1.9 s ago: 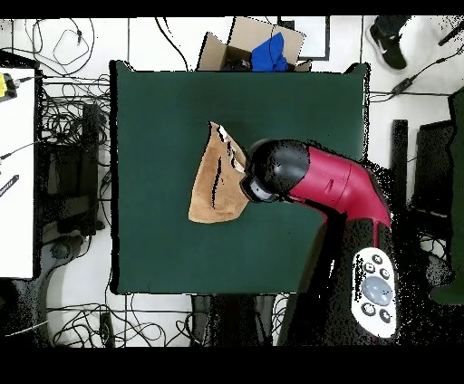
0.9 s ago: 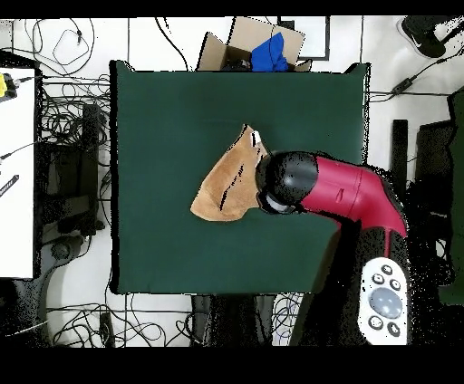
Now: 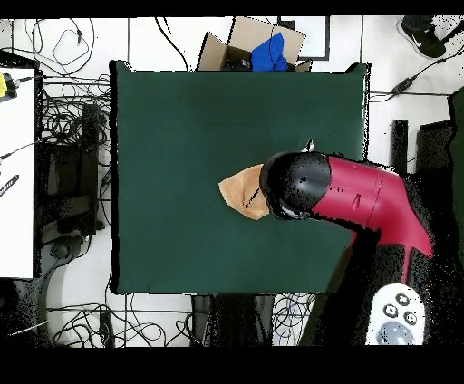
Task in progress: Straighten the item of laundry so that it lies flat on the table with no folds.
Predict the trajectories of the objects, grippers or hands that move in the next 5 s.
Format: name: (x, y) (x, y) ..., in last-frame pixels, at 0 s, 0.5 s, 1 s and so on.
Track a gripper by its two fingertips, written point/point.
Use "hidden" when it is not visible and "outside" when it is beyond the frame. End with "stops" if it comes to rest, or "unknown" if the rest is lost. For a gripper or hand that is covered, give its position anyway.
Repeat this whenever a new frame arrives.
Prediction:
tan towel: (268, 184) (268, 184) (268, 183) (268, 183) (268, 183) (268, 184) (276, 186) (286, 187) (284, 188) (288, 191) (288, 191)
gripper: (313, 193)/(313, 193) (310, 188)/(310, 188) (297, 169)/(297, 169) (279, 166)/(279, 166) (285, 168)/(285, 168) (313, 179)/(313, 179) (340, 197)/(340, 197) (352, 205)/(352, 205) (342, 195)/(350, 200) (326, 193)/(338, 200) (322, 201)/(334, 209)

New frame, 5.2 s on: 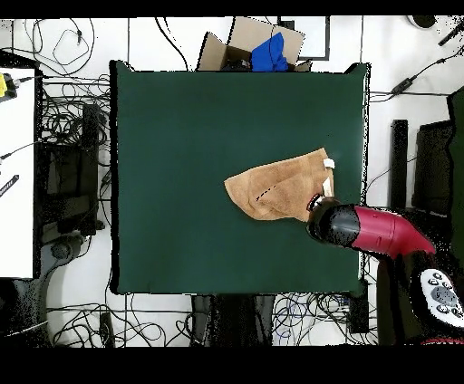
gripper: (321, 202)/(333, 209) (316, 194)/(328, 200) (297, 193)/(309, 198) (289, 197)/(301, 203) (291, 198)/(303, 204) (300, 205)/(311, 212) (309, 213)/(320, 220) (309, 213)/(320, 220) (310, 214)/(321, 221) (317, 226)/(328, 234) (329, 247)/(340, 256)

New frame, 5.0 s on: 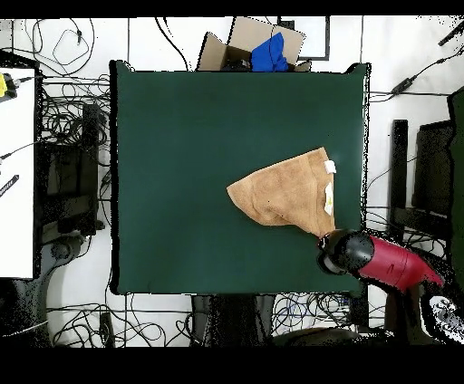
gripper: (329, 247)/(340, 256) (332, 244)/(343, 253) (321, 237)/(333, 245) (313, 218)/(325, 226) (308, 212)/(320, 221) (302, 216)/(314, 224) (294, 221)/(305, 230) (287, 219)/(298, 229) (284, 220)/(294, 229) (284, 216)/(294, 226) (283, 214)/(292, 224)

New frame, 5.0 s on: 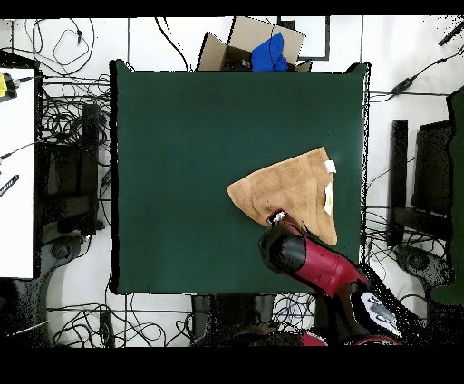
gripper: (283, 214)/(292, 223) (279, 211)/(288, 221) (268, 207)/(276, 217) (263, 202)/(272, 212) (262, 199)/(270, 209) (263, 205)/(270, 215) (251, 225)/(259, 236) (247, 231)/(255, 242) (243, 229)/(251, 240) (244, 218)/(252, 229) (247, 203)/(256, 213)

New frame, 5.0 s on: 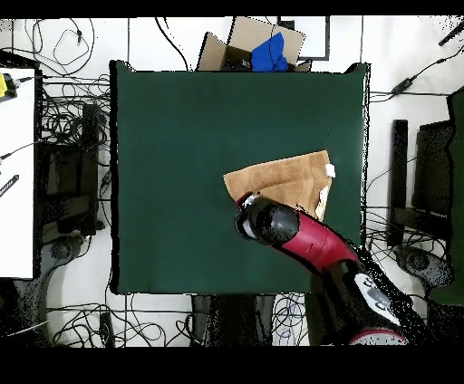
gripper: (249, 201)/(258, 211) (265, 187)/(274, 197) (284, 174)/(293, 185) (293, 166)/(302, 177) (296, 164)/(305, 175) (311, 160)/(320, 171) (324, 155)/(334, 165) (326, 149)/(334, 159) (320, 148)/(329, 159) (321, 154)/(330, 164) (323, 157)/(332, 167)

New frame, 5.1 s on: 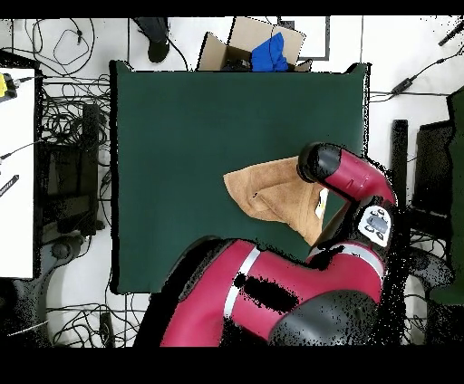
gripper: (323, 157)/(332, 167) (328, 151)/(337, 162) (334, 146)/(343, 157) (333, 137)/(341, 148) (324, 131)/(333, 143) (321, 133)/(330, 144) (319, 139)/(327, 149) (316, 143)/(324, 154) (323, 149)/(331, 160) (332, 151)/(340, 161) (333, 151)/(341, 161)

